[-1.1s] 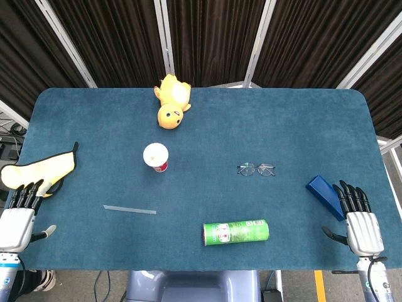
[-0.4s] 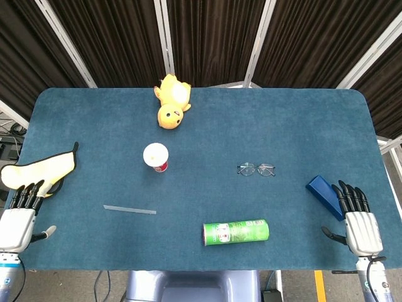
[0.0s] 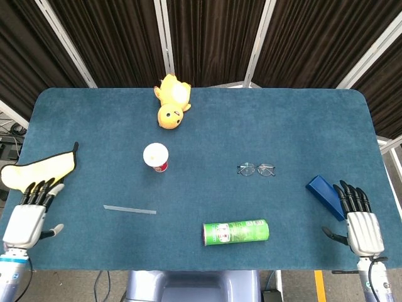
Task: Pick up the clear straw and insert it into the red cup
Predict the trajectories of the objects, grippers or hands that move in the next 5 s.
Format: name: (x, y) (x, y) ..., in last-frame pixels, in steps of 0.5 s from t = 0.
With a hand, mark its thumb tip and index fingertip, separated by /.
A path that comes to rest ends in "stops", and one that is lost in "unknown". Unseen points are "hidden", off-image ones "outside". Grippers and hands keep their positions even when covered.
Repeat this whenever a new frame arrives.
clear straw: (130, 209) (130, 209) (130, 209) (130, 209) (130, 210) (128, 208) (126, 194) (140, 178) (152, 159) (153, 146) (159, 145)
left robot hand: (62, 225)/(63, 185) (88, 217)/(90, 206) (118, 212)/(121, 203) (128, 214)/(131, 206) (134, 213)/(136, 207) (135, 211)/(136, 207) (133, 197)/(134, 192) (148, 180)/(147, 175) (155, 161)/(154, 155) (156, 147)/(155, 142) (162, 146)/(160, 141)

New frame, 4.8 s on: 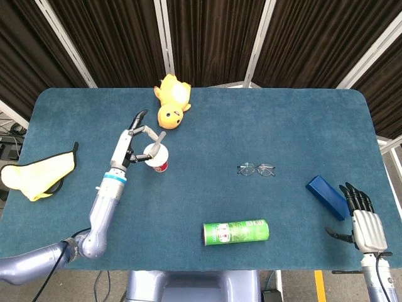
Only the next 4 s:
clear straw: (156, 144) (162, 146) (160, 148) (160, 148) (159, 149) (157, 153) (154, 161) stops
left robot hand: (159, 145)/(158, 140) (166, 147)/(165, 142) (163, 148)/(161, 143) (161, 151)/(160, 146) (161, 150)/(160, 145) (160, 153)/(158, 147) (158, 159)/(156, 141) (149, 166)/(146, 139) (93, 197)/(93, 164)

